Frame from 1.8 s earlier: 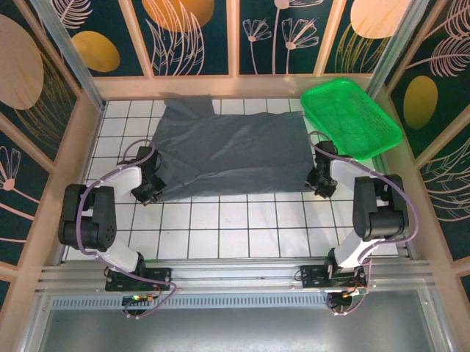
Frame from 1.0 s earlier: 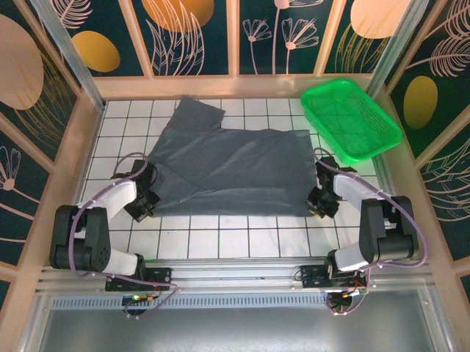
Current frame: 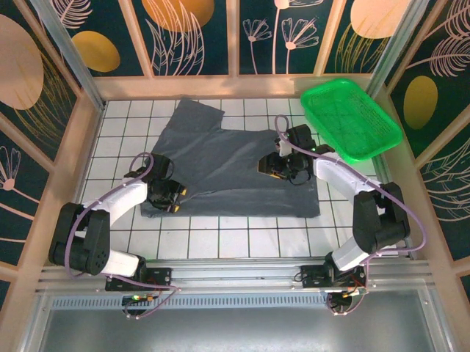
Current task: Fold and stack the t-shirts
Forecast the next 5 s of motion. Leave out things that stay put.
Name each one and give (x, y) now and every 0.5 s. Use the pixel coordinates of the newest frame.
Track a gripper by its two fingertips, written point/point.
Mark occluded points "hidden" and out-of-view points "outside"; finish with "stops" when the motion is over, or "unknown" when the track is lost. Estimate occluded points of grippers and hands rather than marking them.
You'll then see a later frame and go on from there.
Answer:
dark gray t-shirt: (228, 168) (228, 168) (228, 168) (228, 168) (227, 169) (222, 173) (216, 178) (212, 181) stops
robot's left gripper: (178, 206)/(183, 195) (182, 193)/(182, 193) (198, 173)/(198, 173) (201, 174)/(201, 174) (200, 167)/(204, 165) (167, 183)/(173, 179) (157, 193)/(160, 189) (138, 197)/(143, 190) (148, 124)/(153, 118) (155, 111)/(160, 106) (166, 114)/(173, 108)
robot's right gripper: (259, 170)/(268, 173) (258, 169)/(266, 171) (259, 166)/(267, 169) (260, 166)/(267, 169) (261, 167)/(268, 169) (284, 186)/(290, 189) (286, 197)/(293, 199) (272, 205)/(282, 207) (273, 137)/(283, 141) (271, 129)/(280, 133) (275, 132)/(285, 137)

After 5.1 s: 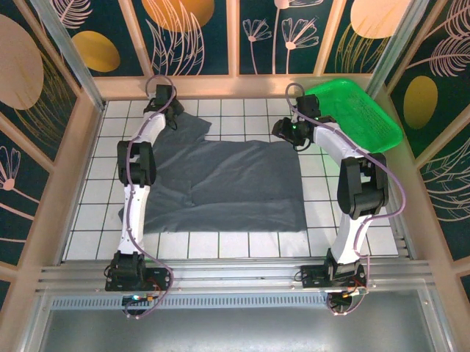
dark gray t-shirt: (212, 181) (212, 181) (212, 181) (212, 181) (212, 181) (213, 186) (213, 192) (214, 198) (214, 202) stops
robot's left gripper: (169, 114)/(176, 108) (170, 117)/(170, 117) (166, 116)/(166, 116) (169, 112)/(169, 112) (165, 112)/(165, 112) (152, 127)/(152, 127) (135, 171)/(135, 171) (125, 189)/(125, 189) (124, 207)/(124, 207) (126, 218)/(126, 218) (123, 206)/(131, 198)
robot's right gripper: (275, 132)/(285, 137) (280, 132)/(289, 136) (288, 140)/(296, 145) (290, 139)/(297, 144) (294, 141)/(294, 141) (295, 141)/(295, 141) (297, 165)/(297, 165) (300, 172)/(300, 172) (300, 184)/(300, 184) (300, 189)/(306, 191) (296, 185)/(297, 185)

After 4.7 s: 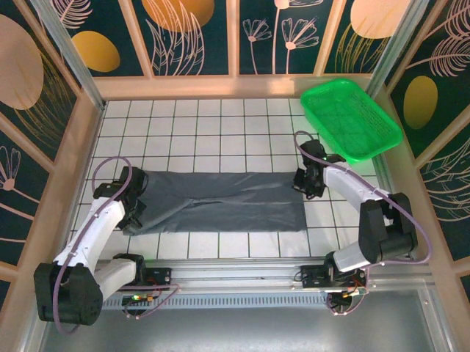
dark gray t-shirt: (214, 202) (213, 202) (213, 198) (215, 185) (216, 173) (217, 166) stops
robot's left gripper: (124, 222)/(129, 216) (134, 183)/(140, 176) (130, 188)/(133, 185) (134, 158)/(137, 155) (141, 145)/(148, 138) (168, 162)/(175, 158) (176, 168)/(180, 167) (186, 169)/(186, 169) (197, 181)/(197, 181) (188, 190)/(198, 186) (145, 178)/(152, 173)
robot's right gripper: (300, 189)/(302, 190) (292, 180)/(293, 180) (292, 176)/(294, 176) (290, 152)/(292, 153) (272, 130)/(281, 134) (248, 132)/(257, 136) (248, 132)/(256, 136) (248, 134)/(256, 138) (249, 140)/(257, 144) (250, 143)/(258, 147) (243, 148)/(251, 151)

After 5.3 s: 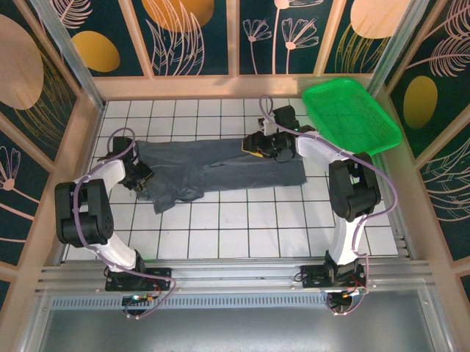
dark gray t-shirt: (216, 167) (216, 167) (216, 167) (216, 167) (216, 167) (217, 166) (217, 166) (217, 166) (217, 166) (217, 166) (225, 158)
robot's left gripper: (142, 183)/(149, 177) (146, 184)/(150, 181) (147, 179)/(147, 179) (146, 177)/(148, 176) (148, 179)/(151, 176) (151, 179)/(151, 179) (145, 161)/(145, 161) (144, 156)/(144, 156) (137, 160)/(144, 157) (166, 177)/(169, 172) (168, 161)/(171, 157)
robot's right gripper: (243, 148)/(251, 152) (242, 148)/(250, 151) (242, 148)/(250, 151) (242, 148)/(250, 151) (242, 148)/(250, 151) (242, 148)/(250, 151) (243, 148)/(250, 151) (245, 148)/(253, 152) (255, 148)/(262, 151) (282, 141)/(284, 142) (290, 159)/(293, 160)

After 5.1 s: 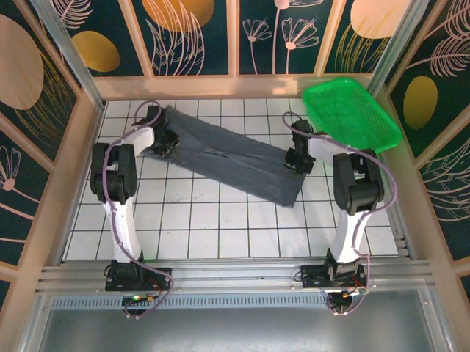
dark gray t-shirt: (227, 156) (237, 166) (238, 166) (239, 167) (237, 168) (236, 170) (236, 161) (236, 152) (236, 146) stops
robot's left gripper: (171, 150)/(175, 146) (211, 123)/(215, 118) (208, 125)/(215, 118) (198, 200)/(209, 196) (201, 235)/(214, 231) (213, 239)/(215, 238) (216, 222)/(216, 222) (215, 175)/(215, 175) (215, 156)/(215, 156) (207, 155)/(216, 150) (200, 185)/(210, 176)
robot's right gripper: (292, 169)/(295, 170) (260, 214)/(267, 215) (255, 207)/(267, 210) (272, 224)/(284, 225) (272, 231)/(272, 231) (269, 235)/(269, 235) (267, 217)/(267, 217) (264, 174)/(264, 174) (264, 156)/(264, 156) (260, 146)/(267, 150) (268, 163)/(280, 170)

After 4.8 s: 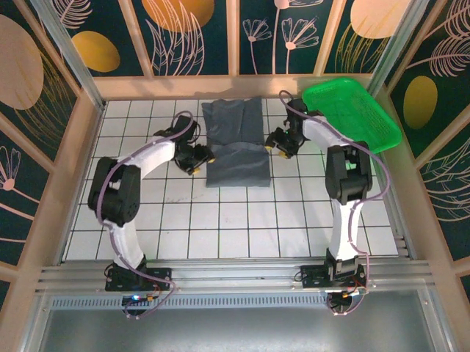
dark gray t-shirt: (236, 143) (236, 143) (236, 143) (233, 144) (230, 145) (229, 144) (229, 140) (228, 139) (228, 139) (221, 136) (203, 128)
robot's left gripper: (200, 169)/(211, 161) (208, 189)/(216, 180) (215, 183)/(215, 183) (207, 201)/(207, 201) (204, 180)/(204, 180) (205, 143)/(205, 143) (200, 122)/(201, 119) (198, 131)/(203, 118) (241, 159)/(244, 143) (246, 158)/(246, 146) (223, 145)/(223, 145)
robot's right gripper: (268, 148)/(278, 154) (262, 177)/(273, 183) (263, 182)/(263, 182) (260, 195)/(260, 195) (258, 176)/(258, 176) (258, 136)/(258, 136) (250, 110)/(254, 115) (260, 118)/(267, 126) (272, 128)/(280, 136) (289, 125)/(296, 134) (291, 125)/(298, 133)

